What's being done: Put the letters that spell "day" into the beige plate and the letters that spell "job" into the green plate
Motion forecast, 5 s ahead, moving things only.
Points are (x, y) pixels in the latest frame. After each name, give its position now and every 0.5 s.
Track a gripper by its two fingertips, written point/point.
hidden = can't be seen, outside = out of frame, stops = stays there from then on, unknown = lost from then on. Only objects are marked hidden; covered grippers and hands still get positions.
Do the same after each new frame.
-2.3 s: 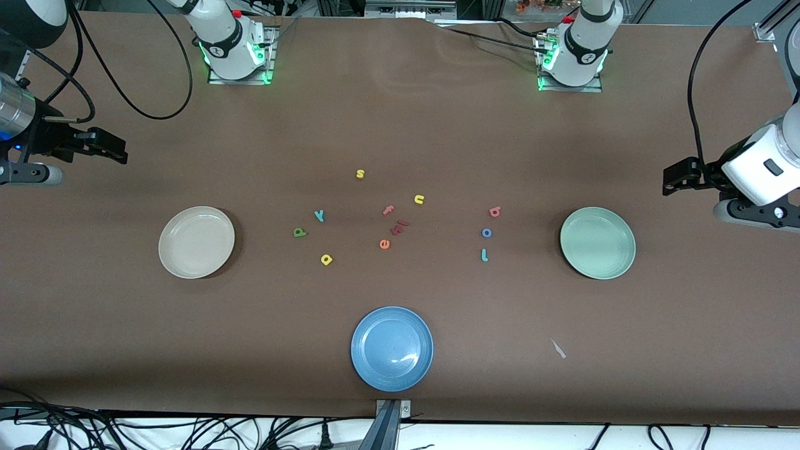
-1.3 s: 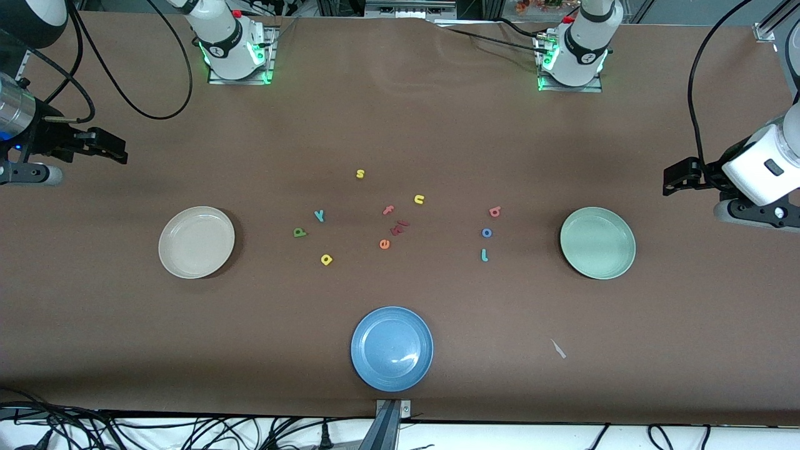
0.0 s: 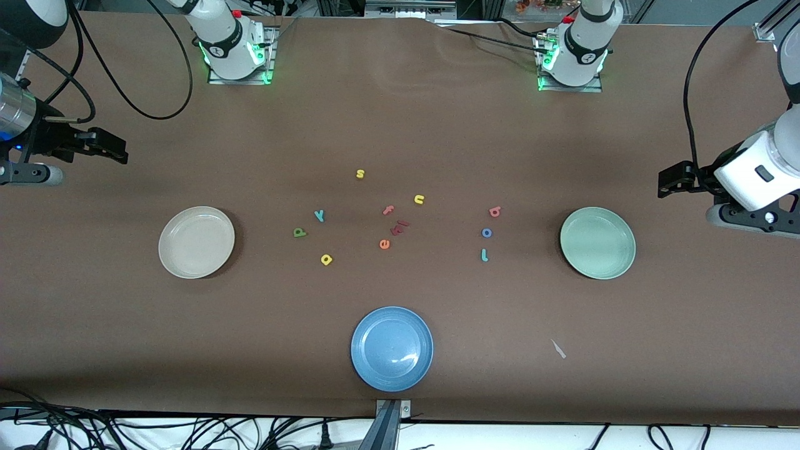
robot's left gripper: (661, 192)/(712, 200) (652, 197)/(701, 206) (638, 198)/(685, 207) (593, 205)/(634, 211) (529, 214)/(565, 212) (502, 219)/(533, 210) (488, 219)/(508, 211) (484, 215)/(502, 208) (486, 214)/(498, 209) (486, 213)/(497, 209) (517, 215)/(528, 211)
robot's right gripper: (75, 158)/(125, 160) (76, 158)/(125, 160) (83, 161)/(132, 162) (103, 162)/(152, 160) (142, 164)/(189, 157) (208, 186)/(251, 178) (253, 210)/(291, 203) (285, 211)/(318, 202) (303, 216)/(333, 207) stops

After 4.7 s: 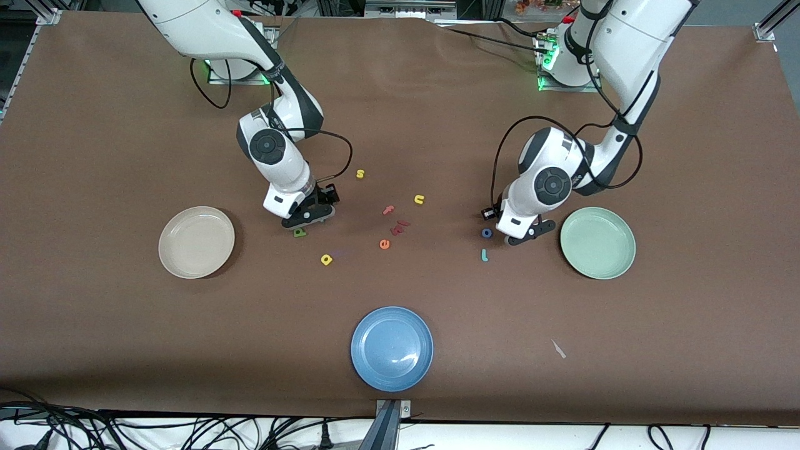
robot's left gripper: (490, 213)/(500, 209) (549, 217)/(561, 214) (587, 224)/(598, 221) (571, 235)/(600, 229) (518, 236)/(549, 225) (482, 238)/(504, 227) (478, 243)/(498, 233) (478, 235)/(495, 227) (477, 238)/(489, 231) (479, 237)/(487, 233) (485, 242)/(493, 238)
robot's right gripper: (306, 216)/(331, 208) (308, 216)/(328, 210) (311, 216)/(324, 212) (312, 216)/(323, 213) (314, 216)/(322, 213) (310, 220)/(318, 217) (284, 227)/(293, 225) (247, 231)/(257, 229) (211, 234)/(221, 232) (190, 233)/(203, 231) (190, 234)/(224, 230)

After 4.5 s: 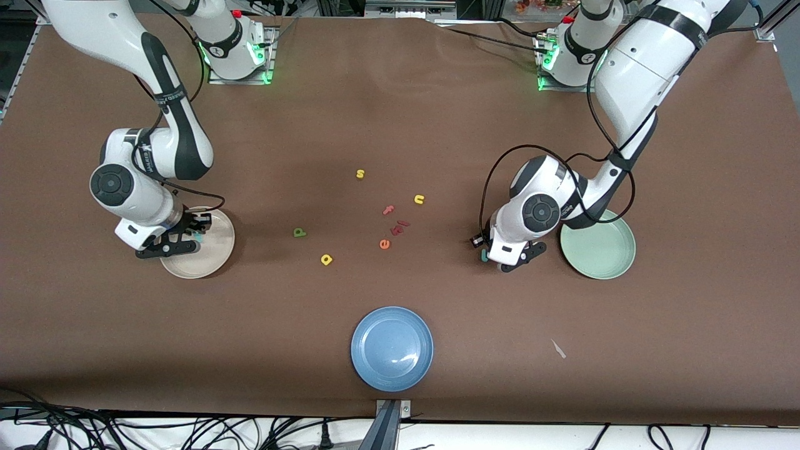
robot's left gripper: (479, 238)/(487, 233) (484, 241)/(491, 237) (554, 240)/(562, 236) (613, 240)/(622, 238) (599, 246)/(616, 242) (514, 248)/(547, 236) (474, 257)/(506, 250) (467, 255)/(493, 251) (471, 258)/(493, 254) (476, 258)/(489, 257) (482, 260)/(486, 260)
robot's right gripper: (190, 233)/(202, 231) (189, 234)/(222, 230) (226, 228)/(259, 229) (263, 222)/(296, 227) (279, 225)/(311, 230) (283, 229)/(312, 234) (287, 231)/(311, 234) (291, 233)/(308, 235) stops

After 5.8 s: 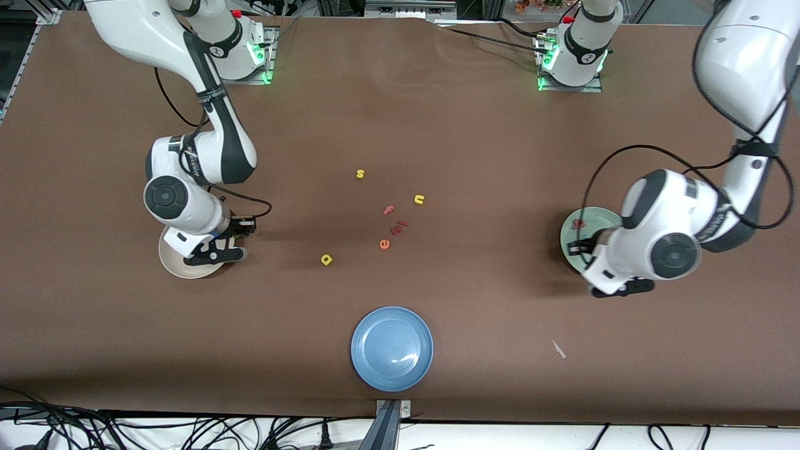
robot's left gripper: (582, 243)/(587, 242) (595, 244)/(599, 244) (584, 249)/(596, 248) (603, 257)/(639, 252) (647, 246)/(691, 241) (669, 246)/(718, 243) (677, 223)/(730, 220) (661, 203)/(716, 203) (628, 204)/(681, 205) (654, 208)/(705, 204) (656, 210)/(707, 209)
robot's right gripper: (230, 234)/(244, 233) (200, 231)/(214, 228) (194, 235)/(228, 228) (240, 234)/(274, 232) (279, 239)/(312, 243) (304, 246)/(335, 253) (309, 251)/(339, 259) (312, 255)/(339, 261) (316, 256)/(337, 261) stops

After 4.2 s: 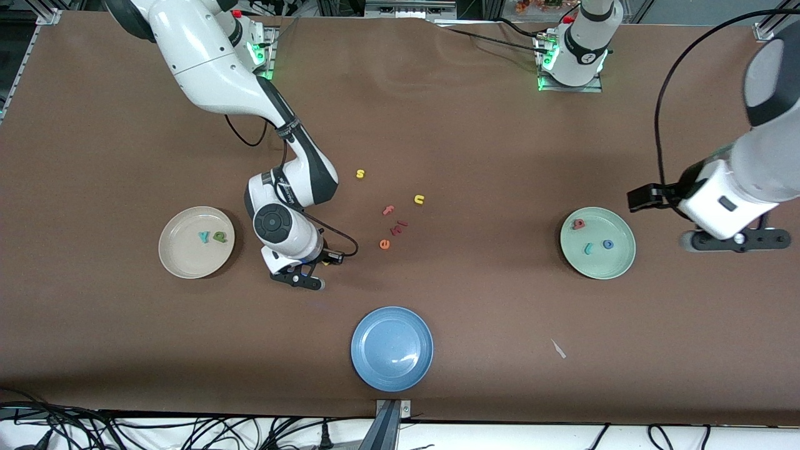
robot's left gripper: (634, 206)/(684, 204) (654, 210)/(704, 207) (658, 208)/(708, 206) (660, 201)/(710, 200) stops
robot's right gripper: (319, 258)/(334, 261) (321, 259)/(332, 261) (316, 259)/(327, 261) (266, 250)/(277, 250) (208, 242)/(220, 240) (193, 245)/(220, 239) (213, 230)/(249, 227) (207, 205)/(247, 202) (155, 156)/(200, 154) (112, 136)/(159, 137) (84, 144)/(131, 144)

